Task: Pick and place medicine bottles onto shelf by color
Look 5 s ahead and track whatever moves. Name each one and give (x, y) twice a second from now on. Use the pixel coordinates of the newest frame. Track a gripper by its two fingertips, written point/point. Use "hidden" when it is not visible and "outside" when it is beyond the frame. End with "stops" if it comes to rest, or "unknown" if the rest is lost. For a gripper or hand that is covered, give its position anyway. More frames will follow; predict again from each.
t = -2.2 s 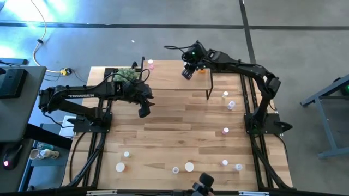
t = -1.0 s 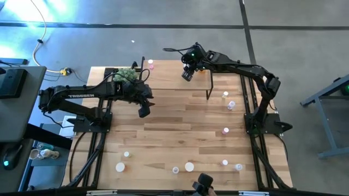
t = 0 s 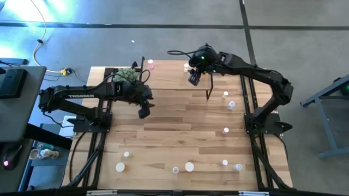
white-capped purple bottle: (176, 170) (176, 170) (176, 170) (176, 170) (176, 170) (176, 170) (176, 170) (176, 170) (176, 170) (176, 169) (176, 163)
robot's left gripper: (153, 99)/(155, 105) (161, 115)/(160, 123) (165, 135)/(162, 143) (165, 149)/(161, 157) (169, 152)/(163, 162) (174, 161)/(167, 171) (177, 166)/(171, 175) (179, 167)/(173, 177) (180, 167)/(175, 176) (179, 170)/(176, 174) (181, 163)/(178, 168)
robot's right gripper: (188, 71)/(191, 66) (194, 73)/(197, 67) (194, 93)/(197, 87) (195, 115)/(198, 109) (197, 127)/(200, 121) (196, 130)/(199, 124) stops

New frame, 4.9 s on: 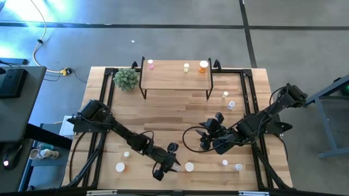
white-capped purple bottle: (176, 167) (174, 137) (167, 95) (164, 71) (165, 69) stops
robot's left gripper: (180, 166)/(178, 171) (182, 136)/(181, 142) (172, 88)/(174, 94) (166, 66)/(169, 70) (166, 65)/(169, 68) stops
robot's right gripper: (196, 130)/(199, 124) (196, 126)/(199, 120) (194, 119)/(198, 114) (191, 102)/(196, 96) (192, 91)/(197, 85) (192, 87)/(197, 82) (191, 89)/(196, 83) (191, 89)/(196, 84) (191, 89)/(196, 84) (191, 89)/(196, 84) (195, 86)/(199, 81)

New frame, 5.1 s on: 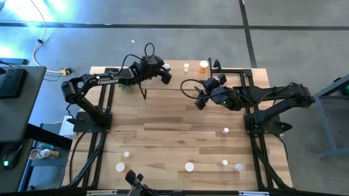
robot's left gripper: (164, 64)/(170, 69) (164, 60)/(170, 65) (163, 63)/(167, 70) (165, 87)/(167, 96) (166, 105)/(166, 114) (165, 112)/(165, 121) (166, 115)/(165, 124) stops
robot's right gripper: (195, 87)/(199, 81) (195, 87)/(199, 82) (193, 94)/(197, 88) (190, 109)/(193, 100) (193, 130)/(193, 120) (196, 150)/(193, 138) (192, 166)/(189, 154) (191, 172)/(187, 161) (191, 172)/(187, 162) (190, 172)/(187, 163) (189, 168)/(187, 161)

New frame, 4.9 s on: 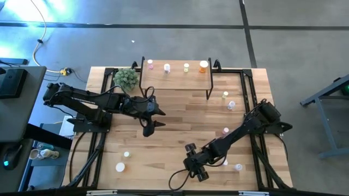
white-capped orange bottle: hidden hidden (199, 105) (201, 95) (203, 84) (205, 76) stops
robot's right gripper: (190, 170)/(187, 163) (189, 148)/(188, 140) (201, 98)/(205, 90) (208, 69)/(214, 63) (201, 76)/(206, 71) (200, 80)/(204, 75) (201, 79)/(206, 75) (201, 80)/(206, 74) (201, 78)/(207, 73) (203, 74)/(209, 69) (206, 88)/(211, 81)

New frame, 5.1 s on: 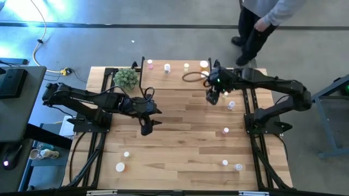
small white-capped green bottle: (127, 155) (127, 155) (127, 155) (127, 155) (127, 155) hidden hidden hidden hidden hidden (153, 94)
robot's left gripper: (162, 113)/(162, 123) (143, 118)/(145, 127) (131, 138)/(134, 146) (123, 150)/(126, 157) (119, 156)/(123, 162) (124, 151)/(130, 157) (125, 151)/(130, 156) (126, 152)/(129, 155) (128, 150)/(131, 153) (140, 130)/(142, 133) (150, 99)/(152, 103)
robot's right gripper: (207, 93)/(211, 86) (201, 110)/(204, 103) (198, 110)/(202, 103) stops

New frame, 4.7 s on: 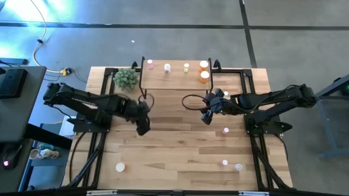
small white-capped green bottle: hidden (153, 94) (154, 97) (155, 100) (156, 99) (156, 99) (156, 99) (158, 98) (167, 88) (179, 85) (183, 89)
robot's left gripper: (146, 119)/(148, 122) (150, 90)/(152, 94) (152, 92)/(154, 95) (153, 97)/(155, 101) stops
robot's right gripper: (198, 109)/(202, 101) (196, 107)/(200, 99) (178, 106)/(181, 96) (162, 104)/(164, 96) (156, 106)/(157, 97) (156, 103)/(157, 98) (157, 103)/(157, 100) (159, 101)/(160, 98) (169, 90)/(170, 87) (182, 88)/(183, 86) (182, 93)/(183, 91)

